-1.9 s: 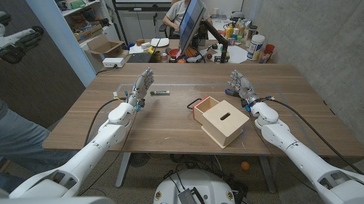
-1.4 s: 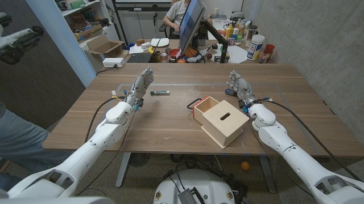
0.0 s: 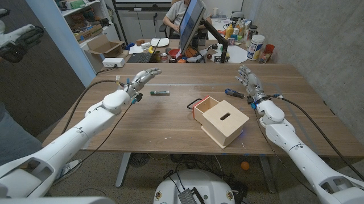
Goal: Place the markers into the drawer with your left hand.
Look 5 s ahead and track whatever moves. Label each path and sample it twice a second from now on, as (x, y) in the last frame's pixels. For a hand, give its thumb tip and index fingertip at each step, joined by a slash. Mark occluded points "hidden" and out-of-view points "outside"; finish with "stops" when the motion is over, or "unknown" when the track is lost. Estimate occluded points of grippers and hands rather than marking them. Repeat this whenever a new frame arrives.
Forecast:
left robot hand: (162, 71)/(158, 69) (161, 74)/(158, 67) (159, 77)/(158, 66) (155, 78)/(157, 67) (152, 79)/(156, 70) (151, 82)/(155, 74) (152, 89)/(154, 80) (152, 94)/(153, 86) stops
gloved human hand on the right: (33, 26)/(43, 30) (33, 26)/(43, 30) (33, 26)/(43, 30) (33, 25)/(43, 30) (33, 24)/(43, 30) (33, 25)/(43, 30) (34, 27)/(44, 31) (35, 28)/(44, 32) (36, 29)/(44, 32) (38, 31)/(45, 35) (41, 33)/(47, 37)
gloved human hand on the left: (2, 10)/(10, 11) (1, 10)/(9, 9) (1, 9)/(9, 8) (3, 10)/(9, 7) (9, 18)/(11, 11) (14, 24)/(13, 15) (15, 28)/(16, 20) (16, 30)/(18, 23) (17, 30)/(20, 24) (21, 32)/(23, 25) (24, 34)/(26, 26)

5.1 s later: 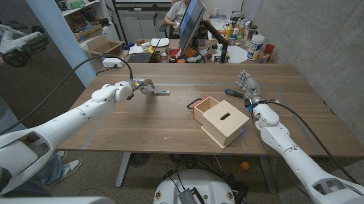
gloved human hand on the left: (24, 34)/(27, 26) (27, 35)/(30, 27) (27, 35)/(31, 28) (27, 36)/(32, 29) (27, 37)/(32, 30) (27, 37)/(32, 31) (27, 37)/(32, 31) (25, 36)/(31, 30) (22, 35)/(28, 27) (19, 34)/(25, 26) (16, 32)/(23, 25)

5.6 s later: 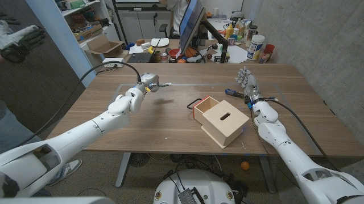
green and white marker: (162, 86) (163, 82) (165, 78) (171, 75) (182, 74) (189, 76) (195, 80) (200, 83) (204, 87) (204, 92) (205, 97)
left robot hand: (157, 88)/(159, 84) (158, 85)/(160, 81) (160, 80)/(162, 76) (165, 76)/(168, 73) (175, 75)/(178, 70) (183, 76)/(186, 72) (189, 79)/(192, 75) (195, 82)/(198, 78) (199, 85)/(202, 81) (200, 91)/(204, 87) (202, 96)/(206, 92)
right robot hand: (235, 79)/(240, 69) (236, 77)/(242, 67) (238, 75)/(243, 66) (239, 75)/(244, 65) (242, 75)/(247, 65) (244, 75)/(250, 65) (246, 74)/(253, 64) (248, 73)/(255, 64) (250, 72)/(257, 63) (252, 73)/(259, 64) (252, 74)/(259, 65)
gloved human hand on the right: (36, 27)/(44, 31) (34, 25)/(44, 30) (31, 23)/(43, 29) (30, 23)/(43, 29) (30, 24)/(43, 29) (29, 24)/(43, 29) (28, 22)/(42, 29) (28, 22)/(42, 28) (28, 23)/(43, 29) (31, 25)/(43, 30) (32, 27)/(43, 31)
gloved human hand on the left: (13, 31)/(20, 23) (5, 26)/(11, 16) (2, 22)/(3, 11) outside outside outside outside outside outside outside outside

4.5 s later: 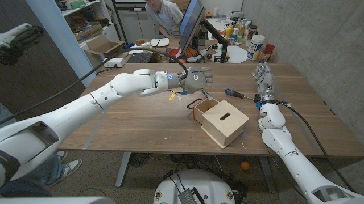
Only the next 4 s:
green and white marker: (204, 92) (205, 97) (206, 100) (206, 101) (206, 103) (207, 103) (207, 108) (208, 112) (208, 112)
left robot hand: (200, 91)/(204, 87) (202, 96)/(206, 92) (203, 98)/(207, 94) (203, 100)/(208, 96) (204, 102)/(209, 98) (205, 101)/(211, 93) (205, 91)/(210, 81) (196, 77)/(197, 68) (185, 67)/(181, 58)
right robot hand: (252, 73)/(259, 64) (252, 74)/(259, 65) (253, 76)/(259, 66) (253, 77)/(259, 68) (253, 78)/(259, 69) (253, 77)/(259, 68) (251, 75)/(258, 65) (248, 73)/(254, 64) (245, 73)/(250, 63)
gloved human hand on the right: (31, 25)/(43, 30) (32, 27)/(43, 31) (33, 28)/(43, 32) (34, 29)/(44, 33) (36, 30)/(44, 34) (33, 27)/(44, 31) (29, 22)/(43, 28) (26, 21)/(42, 28) (24, 20)/(41, 28)

